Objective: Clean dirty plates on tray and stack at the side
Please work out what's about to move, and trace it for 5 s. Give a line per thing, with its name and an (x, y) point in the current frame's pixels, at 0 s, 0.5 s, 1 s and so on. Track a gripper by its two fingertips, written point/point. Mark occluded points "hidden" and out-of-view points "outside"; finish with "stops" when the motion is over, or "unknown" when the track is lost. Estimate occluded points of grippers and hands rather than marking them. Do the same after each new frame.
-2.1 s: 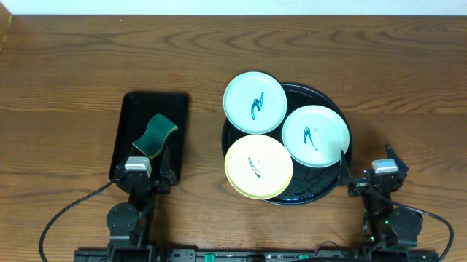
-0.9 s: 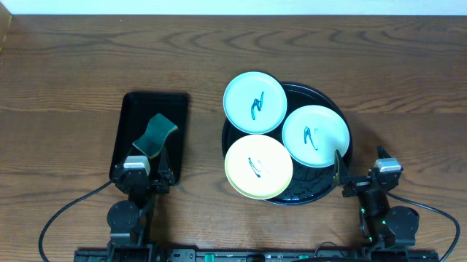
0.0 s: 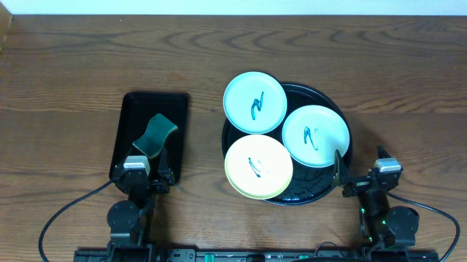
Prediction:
robot's left gripper: (133, 150)/(163, 148) (133, 150)/(163, 148) (135, 152)/(164, 149) (134, 141)/(163, 137) (134, 154)/(163, 149) (145, 154)/(174, 150) (135, 133)/(164, 127) (136, 130)/(164, 125) (143, 136)/(169, 134) (152, 139)/(154, 139) (138, 132)/(162, 130)
robot's right gripper: (337, 150)/(376, 147) (340, 149)/(379, 147) (343, 148)/(380, 149) (346, 142)/(384, 145) (340, 142)/(378, 144) (336, 132)/(374, 129) (316, 136)/(347, 131) (284, 152)/(310, 146) (273, 161)/(297, 158) stops

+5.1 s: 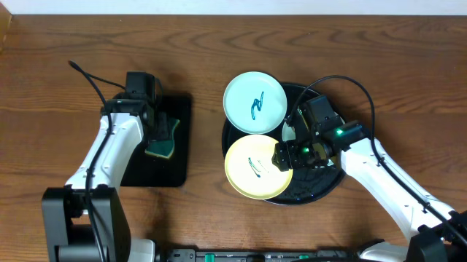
robot's left gripper: (138, 133)/(162, 130) (148, 136)/(171, 133) (161, 140)/(163, 140) (148, 136)/(166, 133) (148, 135)/(166, 132) (147, 135)/(164, 133) (146, 137)/(163, 134) (149, 138)/(162, 136) (157, 138)/(159, 138) (155, 137)/(159, 137) (146, 138)/(167, 135)

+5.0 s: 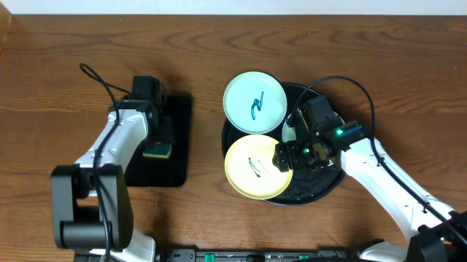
robot's left gripper: (146, 138)/(167, 135) (153, 141)/(163, 140) (152, 141)/(163, 139) (150, 139)/(164, 137) (151, 136)/(163, 135) (157, 139)/(160, 138) (157, 139)/(160, 139) (150, 129)/(153, 129) stops

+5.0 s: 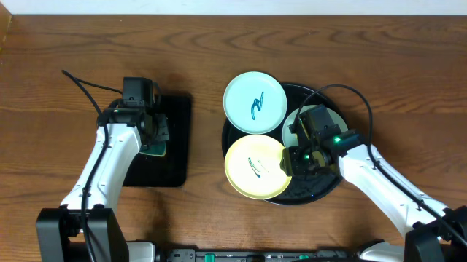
green and yellow sponge: (154, 135) (154, 135) (154, 135) (155, 136) (158, 140) (161, 143) (173, 142) (182, 138) (187, 134) (203, 136) (243, 155)
black rectangular tray: (155, 140) (155, 140) (155, 140) (155, 140) (155, 140) (155, 140) (155, 140) (160, 140) (165, 140) stops
robot's left gripper: (150, 133)/(153, 132) (150, 133)/(153, 132) (150, 133)/(153, 132) (150, 133)/(153, 132) (150, 133)/(153, 132) (156, 139)/(159, 138) (171, 141)/(173, 140) (184, 136)/(186, 135) (184, 135)/(187, 134) (194, 127)/(196, 126) (245, 154)/(248, 154)
robot's right gripper: (282, 166)/(299, 164) (285, 172)/(295, 173) (290, 176)/(290, 176) stops

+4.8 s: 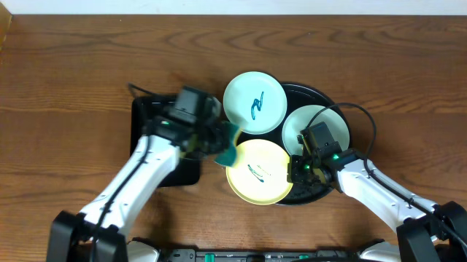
green and yellow sponge: (228, 144) (257, 166) (257, 164) (255, 161) (254, 159) (253, 161) (261, 171) (254, 163) (246, 153) (247, 151) (247, 148)
robot's left gripper: (226, 142)/(228, 142) (257, 167)/(259, 166) (253, 158)/(255, 158) (262, 164)/(264, 164) (259, 165)/(261, 165) (249, 156)/(251, 155) (271, 179)/(274, 179) (247, 155)/(249, 155) (261, 158)/(263, 158) (268, 166)/(271, 166) (243, 144)/(245, 144)

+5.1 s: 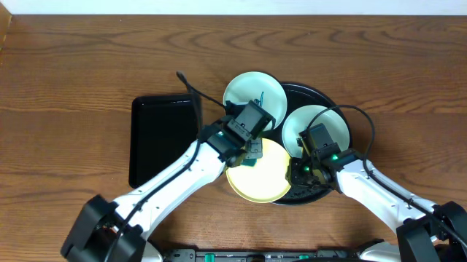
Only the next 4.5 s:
green and yellow sponge: (247, 148) (263, 162) (273, 172) (271, 167) (266, 161) (265, 163) (255, 159) (218, 141) (171, 132) (171, 134)
yellow plate: (259, 170) (259, 170) (260, 170) (260, 170) (260, 170) (259, 171) (258, 170) (257, 168) (258, 165) (266, 156)
robot's left gripper: (244, 141)/(246, 141) (265, 156)/(268, 156) (274, 169)/(277, 169) (270, 168)/(273, 168) (247, 150)/(249, 150) (267, 163)/(269, 163) (249, 153)/(252, 153) (215, 133)/(217, 132) (168, 127)/(170, 126) (166, 130)/(168, 129)
robot's right gripper: (287, 177)/(295, 178) (290, 176)/(290, 176) (290, 176)/(290, 176) (290, 176)/(290, 176) (289, 176)/(289, 176) (289, 176)/(289, 176) (288, 176)/(290, 177) (288, 174)/(288, 174) (290, 164)/(290, 164) (300, 149)/(300, 149)

